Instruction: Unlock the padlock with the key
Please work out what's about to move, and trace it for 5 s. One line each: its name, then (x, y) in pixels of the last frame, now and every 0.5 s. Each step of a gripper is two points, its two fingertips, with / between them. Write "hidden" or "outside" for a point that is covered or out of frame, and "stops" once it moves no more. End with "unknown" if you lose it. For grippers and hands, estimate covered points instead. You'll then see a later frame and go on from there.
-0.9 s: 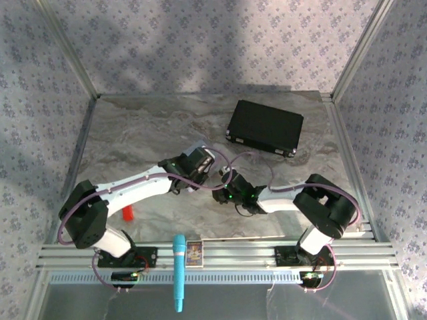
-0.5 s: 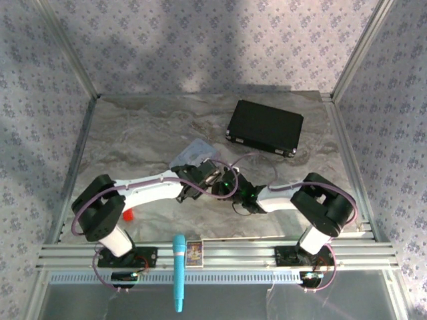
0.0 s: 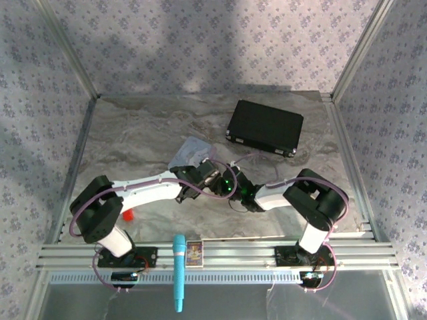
small brass padlock: hidden hidden hidden hidden hidden (220, 176) (231, 181) hidden hidden hidden hidden
robot's left gripper: (186, 176)/(194, 184) (187, 175)/(195, 183) (187, 175)/(195, 183) (188, 174)/(195, 182) (188, 174)/(195, 182) (181, 173)/(190, 182) (168, 167)/(183, 176) (158, 170)/(176, 177) (141, 167)/(161, 170) (132, 159)/(153, 158) (161, 154)/(187, 159)
robot's right gripper: (211, 184)/(215, 185) (208, 178)/(211, 180) (207, 176)/(210, 179) (209, 171)/(211, 174) (209, 164)/(211, 166) (214, 170)/(217, 172) (225, 176)/(229, 177) (232, 180)/(237, 180) (230, 181)/(242, 181) (238, 186)/(253, 186) (238, 180)/(254, 180)

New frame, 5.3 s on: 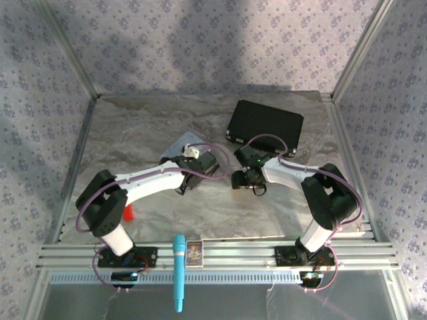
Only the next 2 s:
robot's left gripper: (165, 165)/(187, 172) (148, 170)/(171, 174) (123, 160)/(149, 156) (103, 169)/(126, 160) (117, 158)/(140, 154)
robot's right gripper: (237, 185)/(252, 184) (233, 177)/(250, 176) (270, 147)/(294, 150) (290, 159)/(314, 162) (287, 155)/(310, 157)

